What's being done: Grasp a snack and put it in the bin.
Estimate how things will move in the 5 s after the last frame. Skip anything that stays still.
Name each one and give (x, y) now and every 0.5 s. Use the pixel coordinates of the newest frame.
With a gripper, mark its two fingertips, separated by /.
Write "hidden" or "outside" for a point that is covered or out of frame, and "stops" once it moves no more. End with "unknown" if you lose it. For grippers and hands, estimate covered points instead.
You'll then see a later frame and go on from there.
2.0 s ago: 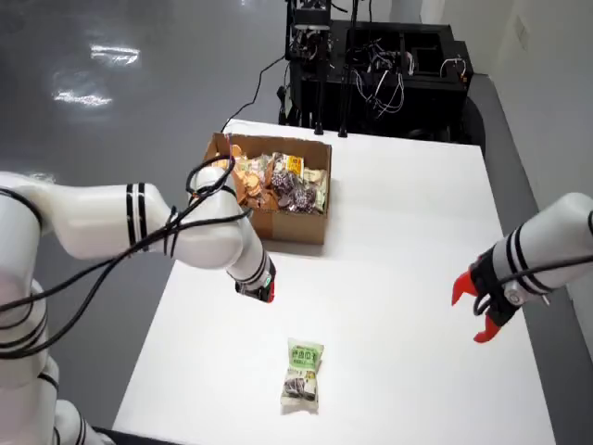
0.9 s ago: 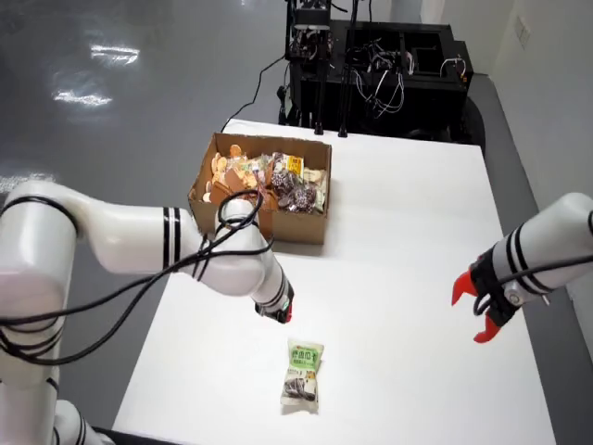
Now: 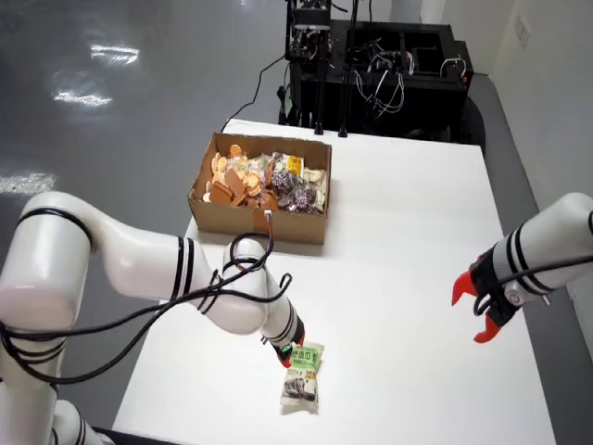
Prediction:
left gripper: (304, 349)/(286, 368) (307, 369)/(282, 387) (311, 390)/(278, 407) (312, 404)/(276, 415) (314, 414)/(275, 417) (314, 386)/(277, 382) (319, 375)/(286, 370) (318, 377)/(287, 371) (316, 379)/(288, 372) (319, 378)/(295, 374) (320, 380)/(303, 377)

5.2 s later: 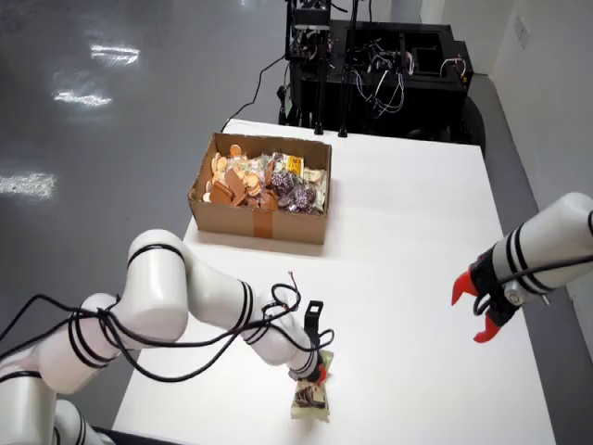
green and white snack packet: (312, 385) (319, 369) (326, 352) (334, 303) (334, 252) (324, 202) (313, 153) (309, 158) (307, 177) (305, 193) (305, 193)
left gripper: (320, 382)/(306, 379) (325, 365)/(312, 363) (330, 349)/(318, 348) (338, 300)/(327, 300) (337, 248)/(327, 248) (325, 198)/(316, 199) (313, 148)/(304, 151) (310, 147)/(299, 151) (310, 158)/(295, 165) (314, 171)/(296, 180) (330, 193)/(315, 203)

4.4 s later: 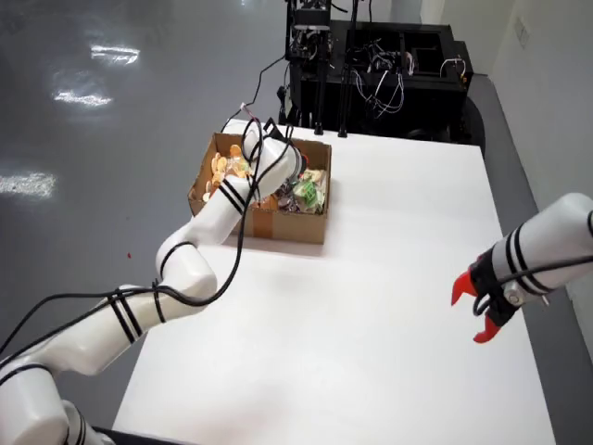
left gripper: (310, 167)/(292, 175) (327, 189)/(311, 198) (341, 217)/(328, 227) (337, 261)/(326, 273) (314, 290)/(305, 300) (318, 320)/(312, 327) (322, 350)/(319, 353) (312, 350)/(308, 356) (304, 343)/(299, 351) (296, 322)/(292, 330) (291, 304)/(288, 311)

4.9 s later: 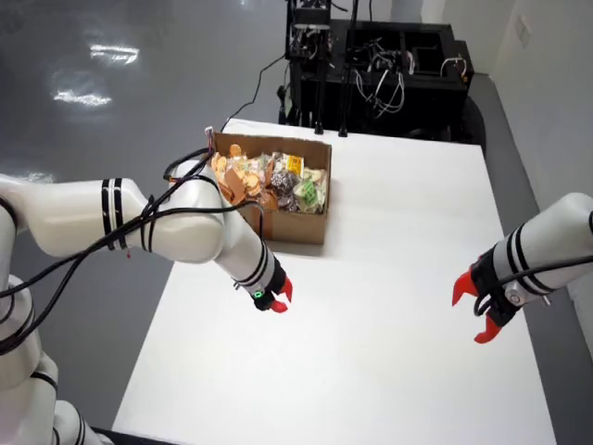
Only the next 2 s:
left gripper: (290, 302)/(287, 310) (293, 312)/(290, 319) (295, 322)/(292, 328) (294, 315)/(290, 321) (289, 298)/(286, 304)

